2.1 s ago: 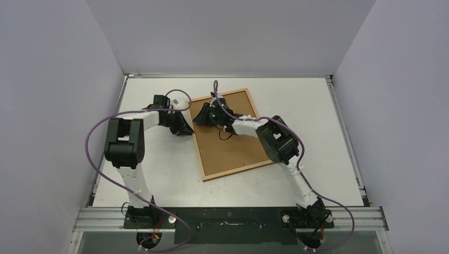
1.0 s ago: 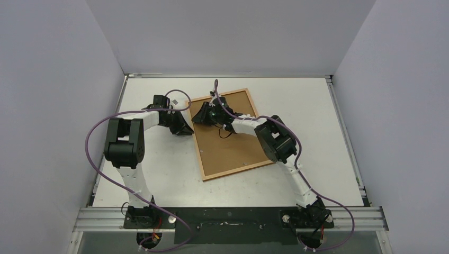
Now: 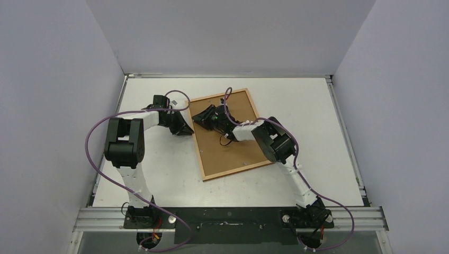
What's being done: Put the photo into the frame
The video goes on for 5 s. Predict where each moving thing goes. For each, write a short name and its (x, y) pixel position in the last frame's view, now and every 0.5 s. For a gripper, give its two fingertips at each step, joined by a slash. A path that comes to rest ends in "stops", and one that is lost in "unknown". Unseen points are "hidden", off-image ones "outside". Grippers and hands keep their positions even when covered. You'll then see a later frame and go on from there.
robot's left gripper: (192, 133)/(194, 132) (193, 133)/(194, 132) (190, 134)/(194, 131) (192, 137)/(198, 131) (194, 139)/(197, 136) (194, 139)/(197, 136) (194, 139)/(197, 137) (194, 139)/(197, 137) (194, 139)/(197, 137) (194, 139)/(197, 136) (184, 122)/(194, 115)
robot's right gripper: (192, 118)/(195, 121) (193, 117)/(195, 121) (203, 109)/(208, 113) (233, 113)/(243, 115) (239, 153)/(246, 153) (238, 158)/(244, 158) (237, 160)/(243, 160) (238, 162)/(243, 162) (240, 164)/(246, 164) (238, 162)/(245, 162) (257, 132)/(265, 134)

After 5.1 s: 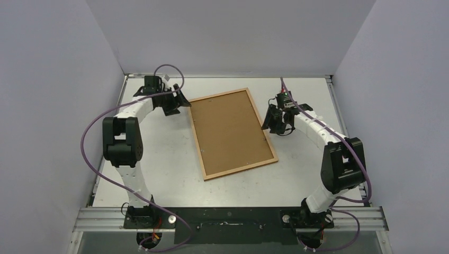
wooden picture frame: (229, 132) (229, 132) (230, 132) (235, 137) (239, 141) (243, 145) (247, 149) stops
robot's left gripper: (180, 111)/(190, 105) (173, 101)/(184, 94) (182, 96)/(189, 90) (192, 107)/(195, 104) (196, 121)/(199, 119) (197, 123)/(199, 122) (197, 123)/(199, 122) (197, 123)/(199, 122) (196, 112)/(201, 109) (179, 102)/(190, 98) (146, 114)/(167, 107)
robot's right gripper: (262, 129)/(270, 132) (264, 129)/(276, 135) (262, 128)/(274, 135) (255, 125)/(267, 131) (230, 124)/(236, 129) (218, 116)/(223, 120) (215, 115)/(219, 119) (215, 115)/(219, 119) (212, 109)/(218, 113) (219, 108)/(232, 107) (217, 154)/(230, 145)

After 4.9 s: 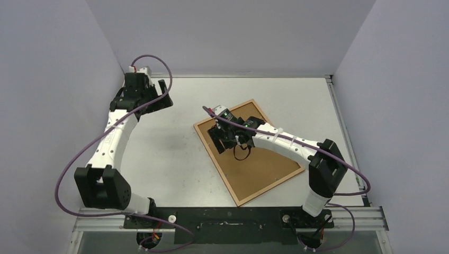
wooden picture frame: (247, 149) (247, 149) (247, 149) (240, 148) (235, 133) (228, 131) (225, 131) (218, 126) (199, 120) (190, 117) (193, 119)
robot's left gripper: (152, 108)/(172, 102) (138, 129)/(158, 120) (142, 141)/(162, 132) (155, 150)/(171, 140) (181, 149)/(192, 141) (196, 152)/(204, 144) (201, 145)/(203, 143) (196, 135)/(198, 133) (176, 114)/(180, 113) (170, 109)/(175, 110) (173, 111)/(178, 113)
robot's right gripper: (219, 148)/(232, 140) (213, 169)/(222, 163) (216, 171)/(222, 167) (210, 164)/(214, 162) (200, 138)/(204, 137) (192, 130)/(196, 131) (191, 128)/(195, 129) (207, 96)/(217, 100) (227, 93)/(237, 98) (222, 93)/(234, 101) (209, 82)/(220, 95)

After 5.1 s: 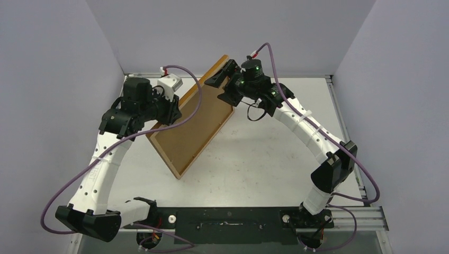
wooden picture frame: (194, 119) (212, 120) (220, 120) (224, 121) (224, 124) (222, 129) (221, 132) stops
robot's left gripper: (177, 111)/(181, 113) (195, 110)/(199, 115) (203, 113)/(207, 120) (212, 115)/(222, 134) (205, 111)/(221, 121) (176, 129)/(193, 127) (174, 135)/(188, 132) (181, 136)/(191, 132) (181, 134)/(190, 130) (183, 136)/(188, 132) (175, 140)/(187, 133)
robot's right gripper: (205, 83)/(218, 96) (208, 91)/(224, 105) (218, 104)/(227, 113) (229, 111)/(235, 116) (245, 112)/(250, 115) (249, 124)/(255, 126) (249, 130)/(256, 133) (253, 129)/(263, 133) (247, 127)/(258, 133) (244, 123)/(254, 129) (245, 119)/(256, 125)

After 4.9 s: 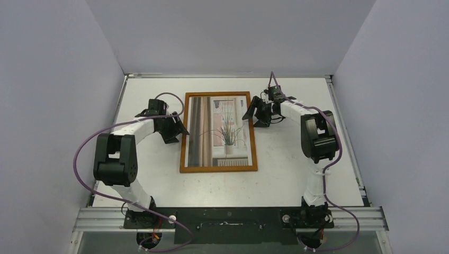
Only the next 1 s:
robot's left gripper: (178, 140)/(188, 134) (156, 127)/(176, 120) (132, 134)/(156, 126)
robot's right gripper: (244, 119)/(254, 126) (272, 107)/(293, 116) (309, 121)/(334, 133)

